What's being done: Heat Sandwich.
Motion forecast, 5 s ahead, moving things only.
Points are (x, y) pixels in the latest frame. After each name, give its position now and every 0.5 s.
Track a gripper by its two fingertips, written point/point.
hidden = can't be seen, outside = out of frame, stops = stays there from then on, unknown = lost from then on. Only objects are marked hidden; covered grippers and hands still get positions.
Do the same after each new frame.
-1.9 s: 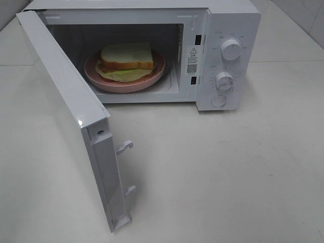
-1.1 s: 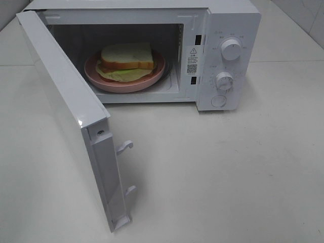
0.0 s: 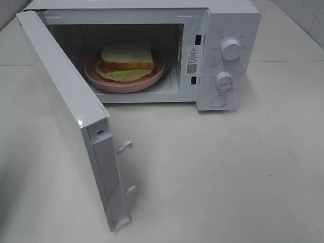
white microwave door: (74, 109) (74, 109) (74, 109) (86, 102) (107, 84) (120, 67) (119, 64) (118, 63) stops
left gripper: outside outside outside outside (76, 74)/(31, 68) (119, 64)/(75, 60) (159, 54)/(116, 51) (186, 49)/(144, 47) (194, 51)/(153, 48) (199, 53)/(158, 49) (191, 58)/(148, 54)

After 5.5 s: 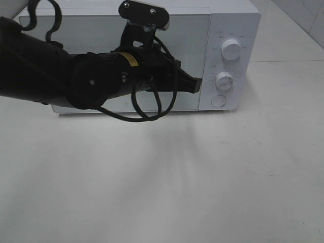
left gripper: (180, 64)/(136, 61) (172, 91)/(124, 84) (131, 113)/(81, 101) outside outside outside outside outside outside outside outside

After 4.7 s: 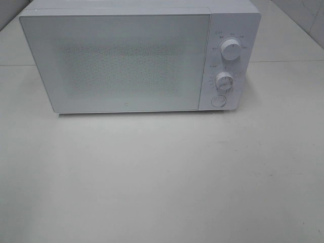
right gripper: outside outside outside outside outside (287, 46)/(323, 46) (269, 62)/(313, 58) (238, 86)/(283, 86) (225, 96)/(272, 97) (218, 84)/(261, 86) (209, 75)/(250, 76)

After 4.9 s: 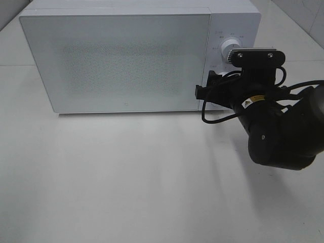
right gripper: (211, 74)/(252, 75) (212, 77)/(241, 78) (215, 78)/(233, 79) (216, 78)/(233, 80) (217, 75)/(232, 84) (221, 72)/(227, 89) (225, 71)/(223, 90) (226, 71)/(222, 90) (226, 71)/(221, 91) (226, 68)/(217, 107) (225, 73)/(222, 114)

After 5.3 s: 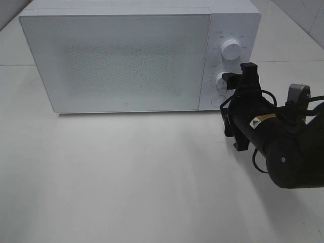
right gripper: (224, 76)/(224, 117) (209, 94)/(226, 127) (217, 109)/(254, 121) (253, 121)/(294, 125) outside outside outside outside outside outside outside

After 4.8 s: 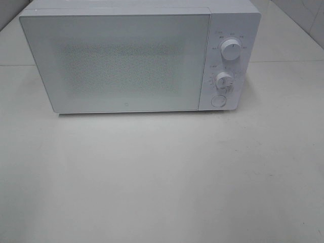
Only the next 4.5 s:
right gripper: outside outside outside (276, 51)/(314, 45) (269, 69)/(313, 67) (241, 95)/(286, 95) (227, 111)/(274, 111) (228, 109)/(275, 111) (234, 99)/(268, 127) (244, 93)/(248, 133)

